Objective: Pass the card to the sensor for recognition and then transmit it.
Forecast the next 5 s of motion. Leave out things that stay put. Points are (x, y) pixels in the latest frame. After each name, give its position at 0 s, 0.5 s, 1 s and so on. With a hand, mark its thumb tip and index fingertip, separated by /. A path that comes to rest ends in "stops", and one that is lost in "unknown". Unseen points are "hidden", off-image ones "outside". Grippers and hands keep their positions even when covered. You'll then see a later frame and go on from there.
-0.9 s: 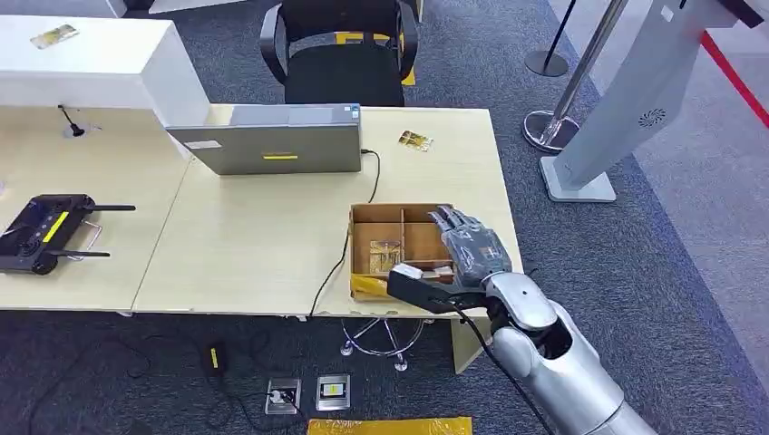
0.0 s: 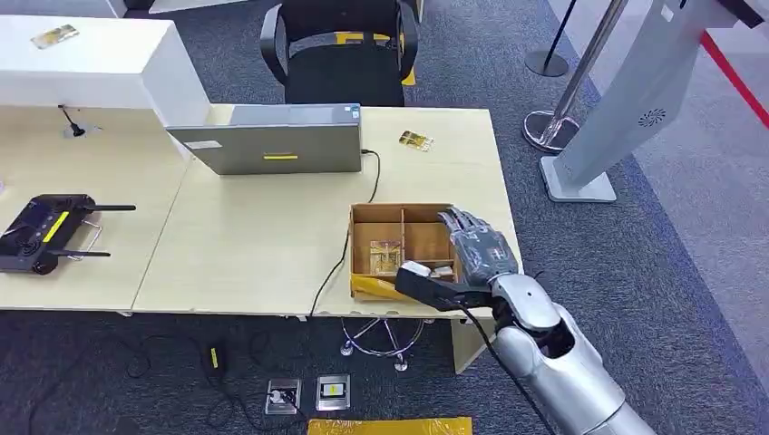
small printed card: (433, 272) (433, 272) (433, 272) (433, 272) (433, 272) (433, 272) (429, 270) (425, 269) (425, 263) (427, 255) (433, 244)
robot hand: (453, 245)/(439, 213) (452, 250)/(436, 219) (440, 258)/(424, 226) (423, 261)/(410, 228) (419, 268)/(404, 238) (424, 267)/(413, 236) (423, 269)/(418, 245) (422, 271)/(423, 254) (426, 263)/(427, 249) (431, 253)/(430, 240) (440, 240)/(438, 228)

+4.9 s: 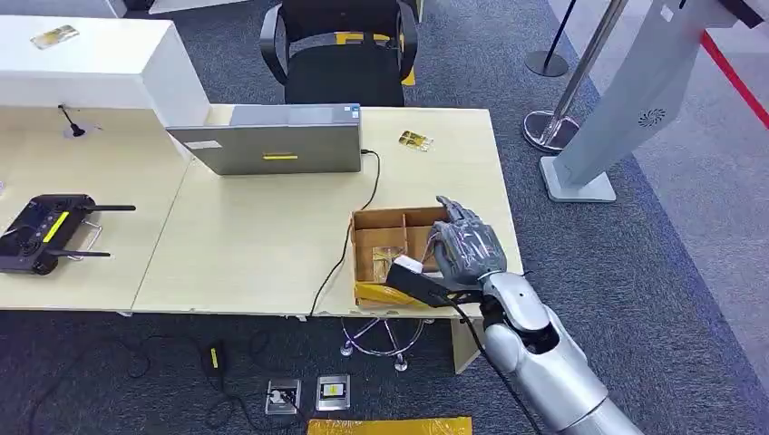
small printed card: (428, 249) (453, 224) (464, 168) (476, 113) (470, 89) (467, 99) (469, 104) (453, 92) (444, 99) (430, 95) (407, 91)
robot hand: (435, 245)/(433, 233) (463, 217)/(459, 207) (474, 164)/(474, 151) (486, 110)/(489, 95) (479, 84)/(483, 70) (480, 92)/(480, 78) (482, 112)/(488, 82) (477, 132)/(495, 54) (517, 128)/(547, 45) (610, 161)/(669, 92) (672, 213)/(746, 154)
human hand on the right: outside outside outside outside (544, 61)/(524, 96) (477, 88)/(450, 108) (466, 100)/(446, 113) (454, 85)/(457, 100) (442, 94)/(454, 119) (424, 92)/(436, 115) (399, 87)/(413, 107)
human hand on the left: outside outside outside outside outside (604, 19)/(595, 14) outside (346, 21)/(338, 43) (239, 95)/(218, 111) (228, 109)/(213, 123) (263, 102)/(251, 118)

